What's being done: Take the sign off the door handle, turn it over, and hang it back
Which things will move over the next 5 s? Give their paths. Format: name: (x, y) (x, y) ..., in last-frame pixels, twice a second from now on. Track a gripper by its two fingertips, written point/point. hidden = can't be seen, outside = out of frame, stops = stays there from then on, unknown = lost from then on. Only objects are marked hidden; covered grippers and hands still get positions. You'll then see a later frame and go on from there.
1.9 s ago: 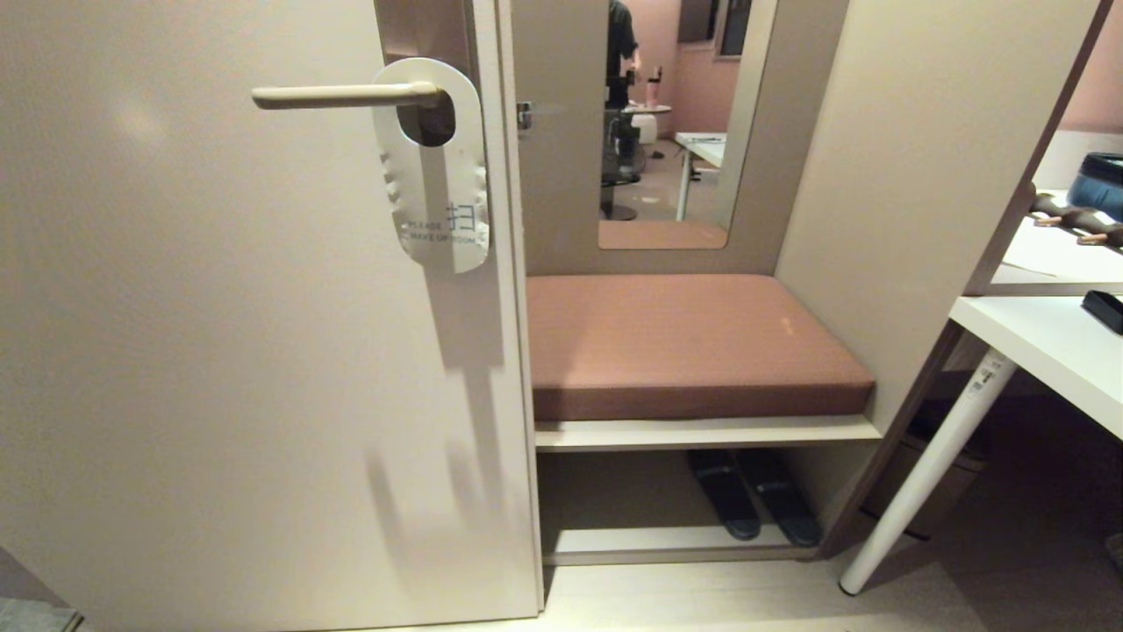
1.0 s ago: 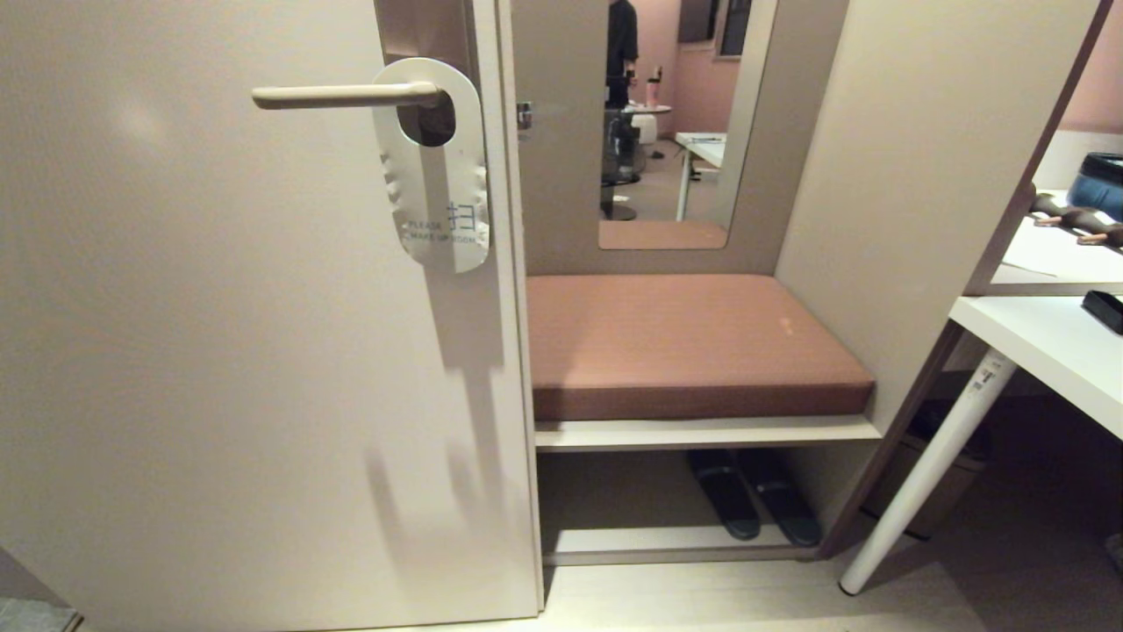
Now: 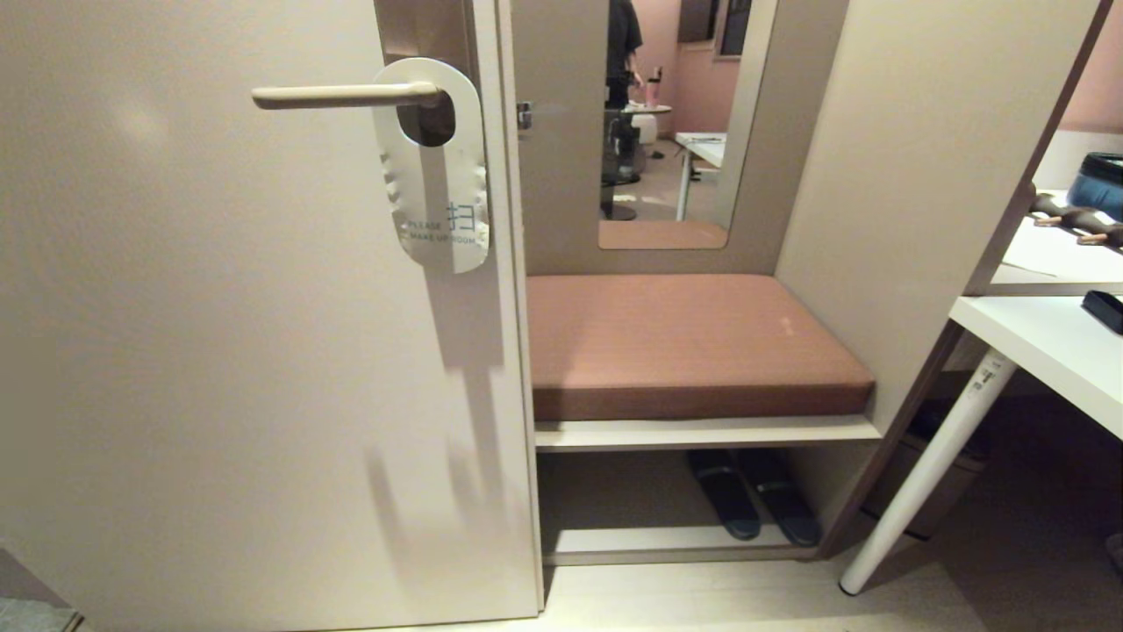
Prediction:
white door hanger sign: (433, 167) (440, 166) (515, 165) (550, 165) stops

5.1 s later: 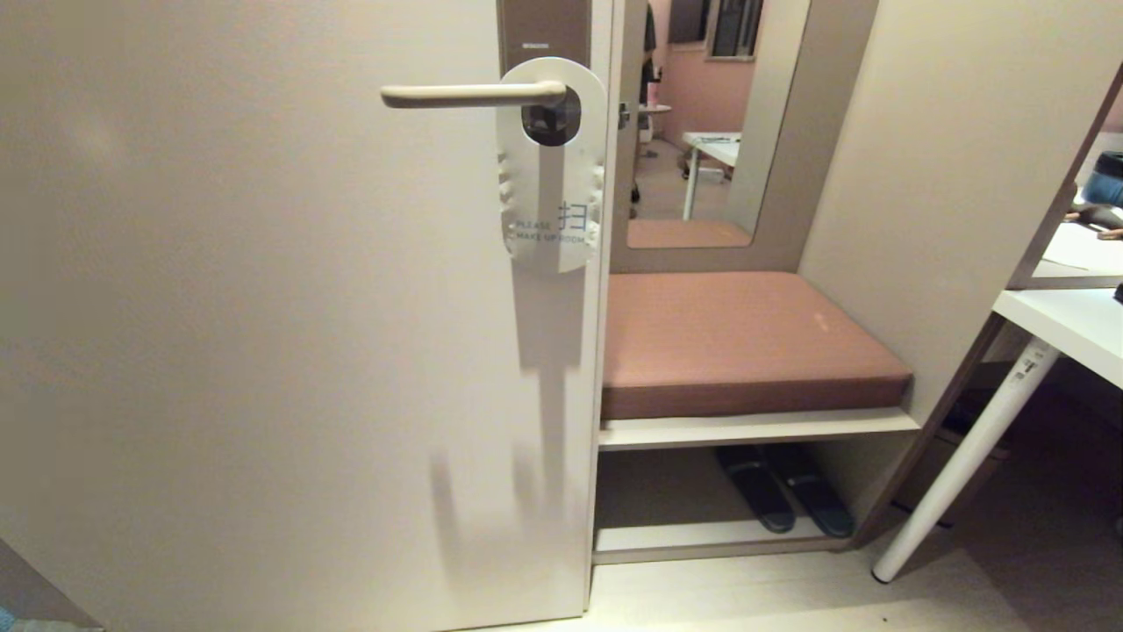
robot's right gripper: outside outside (941, 143)/(941, 143) (757, 143)/(757, 143) (668, 191)/(669, 191) (655, 207)/(655, 207) (643, 214)/(648, 200) (627, 228)/(635, 203) (609, 231)/(613, 203) (600, 223)/(599, 201) (591, 238)/(585, 214)

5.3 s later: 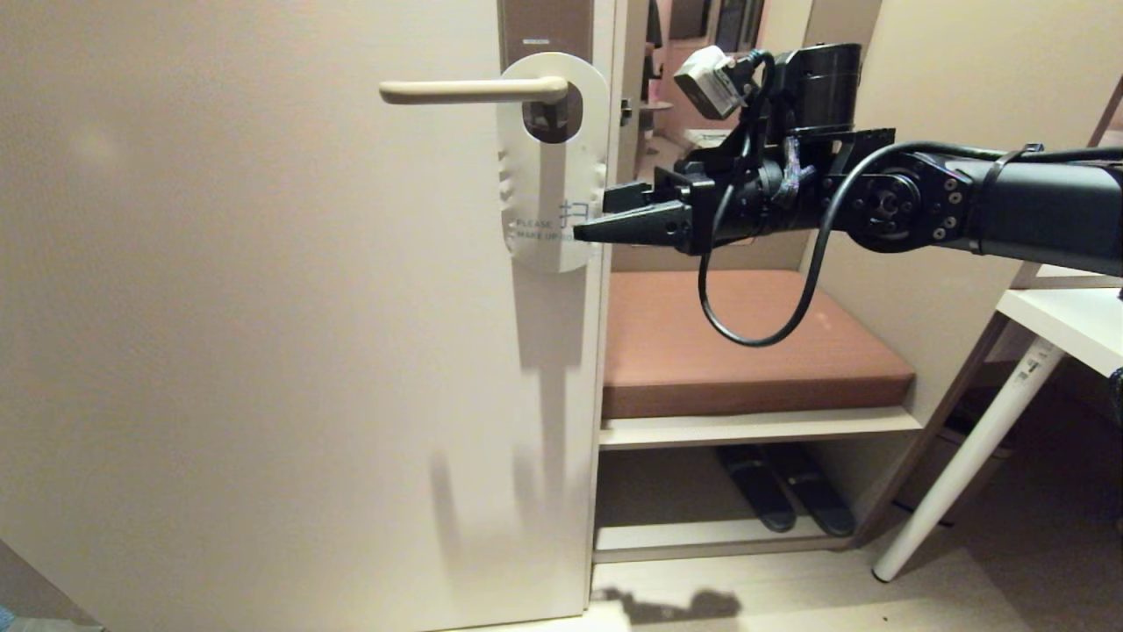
white door hanger sign: (553, 165) (553, 164) (553, 163) (553, 165) (553, 167) (553, 165) (553, 167) (551, 168) (549, 155) (552, 140) (549, 163)
robot's right gripper: (580, 237)/(575, 210) (563, 224)/(559, 198) (544, 209)/(553, 189) (542, 212)/(553, 192) (542, 206)/(554, 186) (542, 199)/(554, 179) (545, 192)/(553, 178) (551, 180)/(551, 180) (551, 171)/(552, 171) (550, 151)/(550, 151) (548, 176)/(549, 175)

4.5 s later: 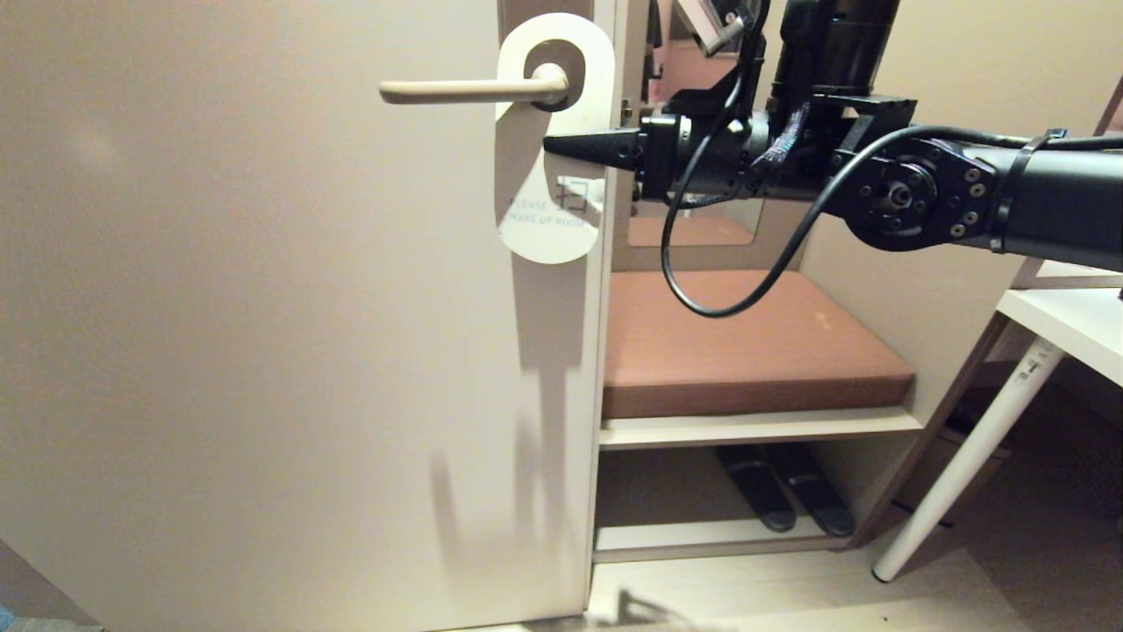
white door hanger sign: (553, 139) (548, 163) (530, 163) (519, 158) (507, 156) (503, 160) (498, 160) (489, 152) (469, 159) (451, 166) (443, 176)
robot's right gripper: (550, 151)/(551, 151) (547, 177)/(548, 177) (528, 179)/(529, 178) (518, 172)/(520, 171) (512, 169)/(514, 169) (511, 178)/(513, 178) (503, 175)/(505, 175) (487, 161)/(490, 161) (463, 144)/(466, 144) (437, 151)/(440, 150) (429, 144)/(432, 143)

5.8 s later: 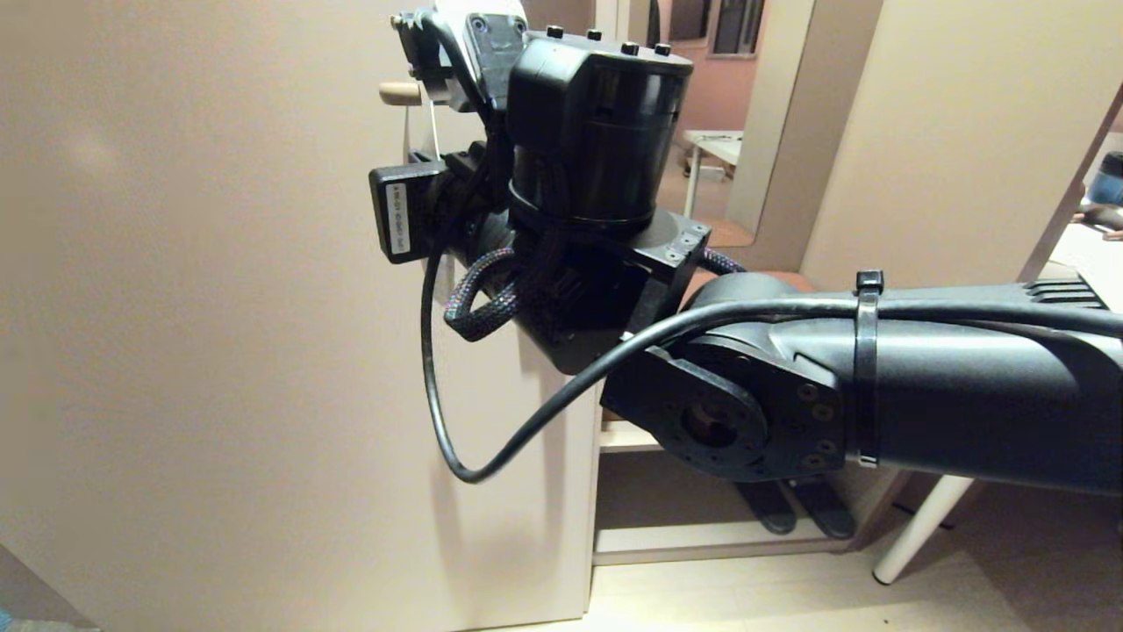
white door hanger sign: (432, 193) (414, 175) (406, 187) (407, 176) (439, 144) (578, 96) (831, 63) (1054, 200) hidden hidden (1109, 588)
robot's right gripper: (420, 167)/(423, 167) (407, 141)/(410, 141) (404, 157)/(407, 157) (400, 154)/(404, 154) (426, 119)/(429, 119) (541, 56)/(545, 56) (826, 20)/(828, 20) (1084, 142)/(1087, 141) outside outside outside

